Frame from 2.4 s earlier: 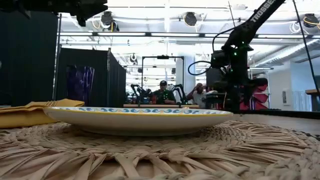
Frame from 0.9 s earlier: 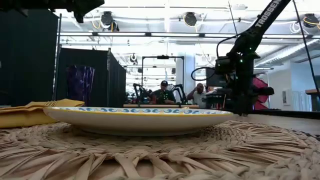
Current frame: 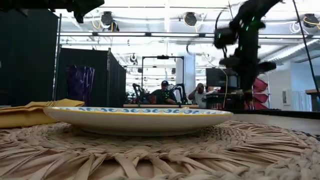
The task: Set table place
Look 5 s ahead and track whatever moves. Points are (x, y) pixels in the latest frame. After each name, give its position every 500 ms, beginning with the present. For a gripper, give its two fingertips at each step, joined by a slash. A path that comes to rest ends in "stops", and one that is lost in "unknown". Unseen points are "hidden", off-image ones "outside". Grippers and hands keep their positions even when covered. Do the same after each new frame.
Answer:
copper knife: (243, 93) (261, 103) (278, 112) (296, 122) (299, 121) (300, 120) (304, 127) (305, 130) stops
right gripper: (245, 94)/(249, 93) (267, 104)/(272, 104) (288, 114)/(294, 114) (310, 125)/(317, 124) (319, 125)/(319, 124) (319, 123)/(319, 123) (313, 121)/(319, 121) (275, 108)/(283, 110) (217, 89)/(222, 91) (170, 76)/(172, 80) (170, 88)/(172, 93)

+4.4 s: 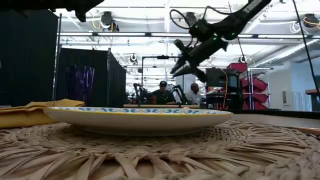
copper spoon: (183, 109) (183, 109) (183, 109) (183, 109) (183, 109) (184, 109) (186, 109) (193, 109) (194, 92) (192, 71) (201, 79)
right gripper: (170, 73)/(173, 77) (170, 87)/(171, 91) (171, 94)/(175, 98) (173, 101)/(179, 104) (171, 106)/(178, 110) (173, 110)/(179, 112) (175, 111)/(180, 113) (179, 111)/(183, 112) (183, 94)/(186, 95) (187, 73)/(190, 74) (193, 81)/(198, 82)

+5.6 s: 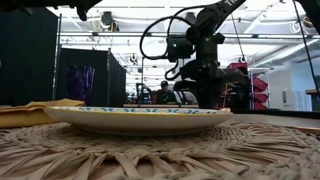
copper spoon: (219, 111) (219, 111) (219, 111) (219, 111) (219, 111) (219, 111) (218, 111) (216, 110) (215, 98) (232, 70) (291, 74)
right gripper: (202, 114)/(210, 114) (189, 100)/(202, 102) (179, 82)/(191, 82) (192, 90)/(206, 91) (193, 107)/(212, 108) (196, 113)/(216, 113) (202, 115)/(217, 115) (207, 114)/(213, 114) (210, 99)/(215, 99) (242, 63)/(244, 63) (319, 57)/(319, 57)

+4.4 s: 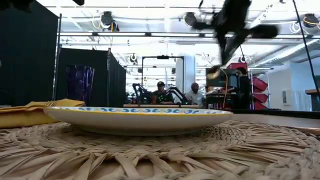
copper spoon: (218, 70) (290, 71) (297, 85) (304, 100) (308, 112) (303, 114) (305, 120) stops
right gripper: (222, 66)/(225, 66) (319, 53)/(319, 53) (319, 73)/(319, 73) (319, 94)/(319, 94) (319, 111)/(319, 111) (319, 118)/(319, 118) (319, 119)/(319, 120) (319, 119)/(319, 120) (319, 120)/(319, 121) (319, 123)/(319, 124) (319, 125)/(319, 126)

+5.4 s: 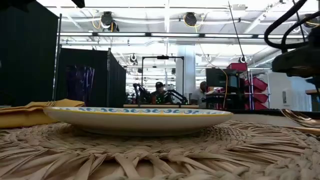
purple tumbler: (80, 89) (80, 89) (80, 89) (80, 89) (80, 89) (80, 89) (80, 89) (80, 89) (81, 89) (87, 89) (100, 89)
left gripper: outside outside outside outside (99, 4)/(94, 5) (96, 22)/(86, 33) (86, 36)/(72, 56) (74, 40)/(58, 60) (79, 53)/(64, 72) (84, 58)/(71, 76) (98, 66)/(86, 80)
right gripper: (319, 127)/(319, 127) (319, 126)/(319, 127) (319, 123)/(319, 124) (240, 66)/(242, 70) (170, 21)/(173, 27) (146, 29)/(149, 35) (134, 38)/(136, 44) (138, 39)/(141, 44) (134, 35)/(137, 42) stops

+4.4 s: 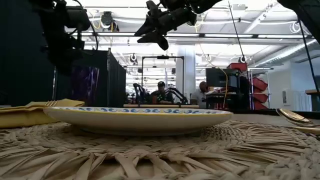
purple tumbler: (84, 89) (97, 89) (108, 89) (109, 89) (110, 89) (110, 89) (110, 89) (111, 89) (99, 97) (86, 100) (83, 100)
left gripper: (82, 57)/(69, 75) (95, 64)/(83, 79) (102, 68)/(93, 79) (86, 55)/(81, 63) (78, 50)/(77, 56) (83, 53)/(81, 58) (86, 56)/(83, 61) (86, 57)/(85, 62) (86, 57)/(85, 62) (82, 60)/(79, 64) (79, 78)/(77, 83)
right gripper: (134, 35)/(137, 42) (135, 37)/(138, 43) (135, 41)/(137, 46) (130, 55)/(134, 60) (127, 62)/(133, 67) (120, 64)/(127, 71) (117, 69)/(125, 77) (118, 70)/(123, 77) (122, 84)/(125, 87) (119, 57)/(122, 60) (153, 49)/(156, 52)

